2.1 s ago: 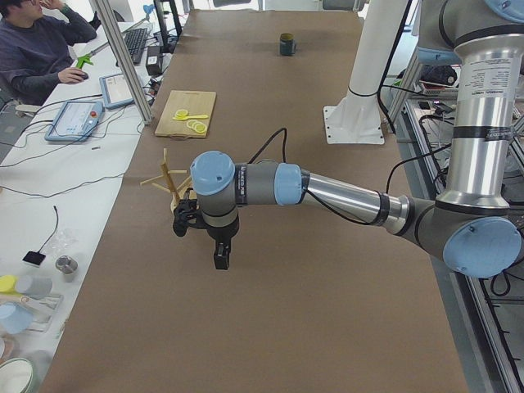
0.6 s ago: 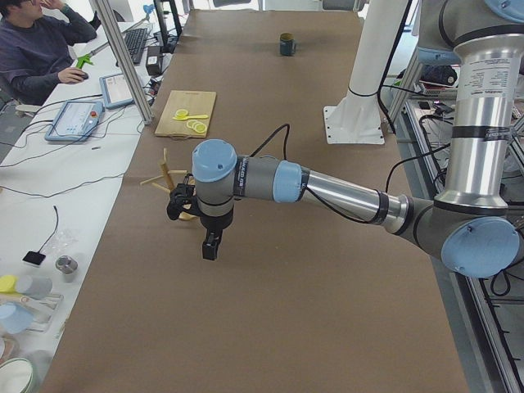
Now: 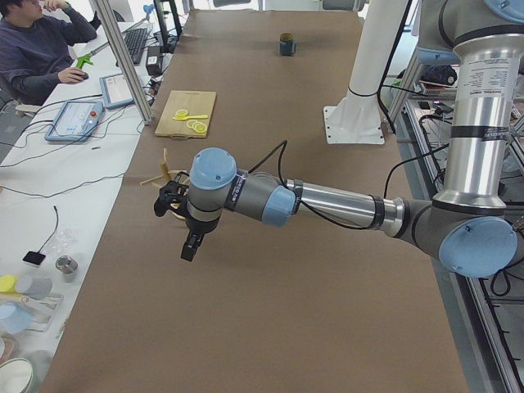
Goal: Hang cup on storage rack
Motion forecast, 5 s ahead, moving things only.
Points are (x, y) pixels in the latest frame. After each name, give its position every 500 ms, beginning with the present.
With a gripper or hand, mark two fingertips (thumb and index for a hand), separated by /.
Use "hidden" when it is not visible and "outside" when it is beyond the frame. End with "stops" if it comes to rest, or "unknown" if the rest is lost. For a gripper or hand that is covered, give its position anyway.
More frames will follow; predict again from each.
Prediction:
dark blue mug with yellow interior: (287, 45) (287, 45) (287, 45) (287, 45) (287, 45) (287, 45) (285, 45) (276, 47) (258, 53) (243, 60) (247, 79)
hand on the left: (80, 70)/(87, 75) (80, 70)/(87, 75) (80, 70)/(87, 75) (81, 67)/(87, 71) (82, 62)/(87, 67) (84, 58)/(87, 63) stops
robot's right gripper: (258, 2)/outside (259, 15)/(257, 10) (276, 29)/(273, 22) (285, 37)/(282, 30) (287, 41)/(284, 35) (286, 41)/(284, 37) (284, 40)/(284, 40) (276, 39)/(276, 39) (258, 42)/(258, 42) (245, 54)/(246, 54) (250, 74)/(251, 74)

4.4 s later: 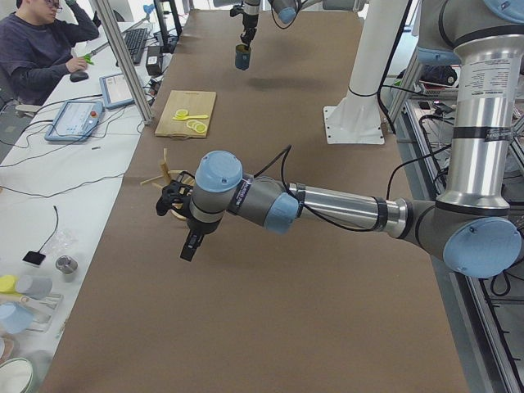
dark blue mug with yellow interior: (242, 57) (246, 76) (250, 93) (254, 104) (258, 115) stops
robot's left gripper: (188, 255)/(202, 228) (189, 256)/(203, 229) (190, 258)/(203, 230) (190, 259)/(203, 231) (190, 259)/(203, 231) (190, 258)/(203, 230) (184, 247)/(200, 221) (197, 208)/(212, 186) (215, 183)/(229, 164) (230, 164)/(242, 148) (247, 147)/(257, 133)
robot's right gripper: (246, 51)/(246, 51) (249, 71)/(249, 71) (254, 93)/(255, 92) (261, 107)/(261, 107) (262, 109)/(263, 109) (254, 105)/(261, 102) (242, 85)/(254, 78) (234, 63)/(242, 54) (233, 36)/(237, 27) (243, 12)/(245, 4) (254, 6)/outside

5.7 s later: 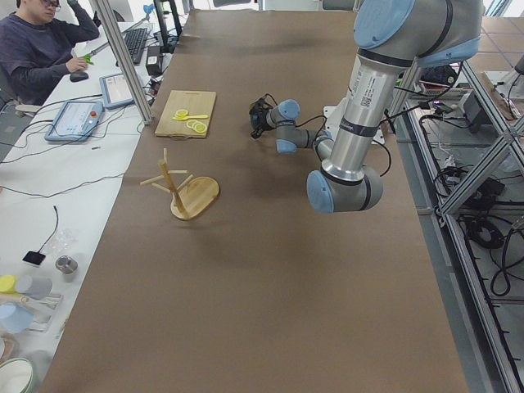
dark blue mug with yellow interior: (258, 115) (258, 115) (258, 115) (258, 115) (258, 115) (258, 115) (254, 112) (243, 105) (229, 99) (214, 94) (198, 89)
robot's left gripper: (252, 135)/(261, 124) (253, 132)/(258, 126) (254, 131)/(257, 126) (254, 130)/(257, 126) (253, 129)/(256, 125) (253, 128)/(255, 126) (253, 125)/(253, 124) (244, 119)/(244, 118) (227, 116)/(227, 115) (219, 106)/(219, 105) (211, 98)/(211, 98)

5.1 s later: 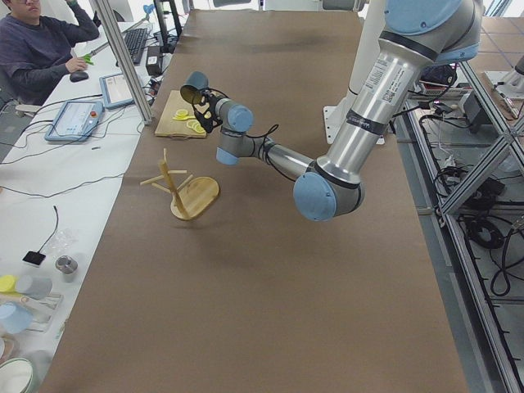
dark blue mug with yellow interior: (194, 88) (180, 101) (168, 115) (165, 127) (167, 136) (169, 141) (171, 146) (172, 148) (173, 151) (174, 153) (174, 156)
robot's left gripper: (207, 99)/(207, 98) (194, 105)/(194, 104) (181, 115)/(180, 115) (180, 127)/(179, 127) (181, 136)/(180, 136) (182, 141)/(181, 140) (186, 143)/(185, 143) (187, 146)/(187, 146) (187, 148)/(187, 148) (193, 149)/(182, 148) (200, 145)/(181, 143)

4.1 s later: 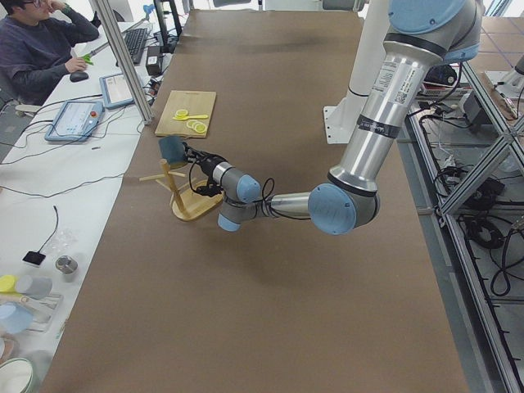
robot's left gripper: (188, 148)/(187, 148) (195, 149)/(181, 148) (200, 140)/(182, 137) (204, 119)/(188, 112) (218, 110)/(208, 95) (228, 114)/(229, 93) (230, 117)/(239, 94) (226, 133)/(239, 114) (212, 148)/(229, 134) (196, 173)/(215, 165) (177, 208)/(200, 203)

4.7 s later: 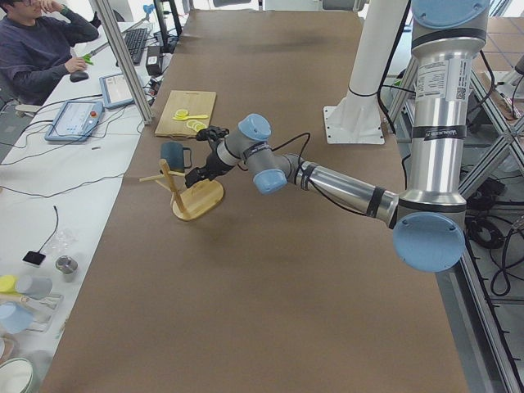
robot's left gripper: (187, 187)/(207, 181) (176, 223)/(200, 216) (191, 250)/(211, 232) (202, 281)/(217, 256) (224, 310)/(233, 280) (232, 298)/(239, 267) (231, 296)/(239, 266) (231, 295)/(238, 265) (232, 296)/(239, 266) (237, 299)/(243, 268) (236, 299)/(243, 268)

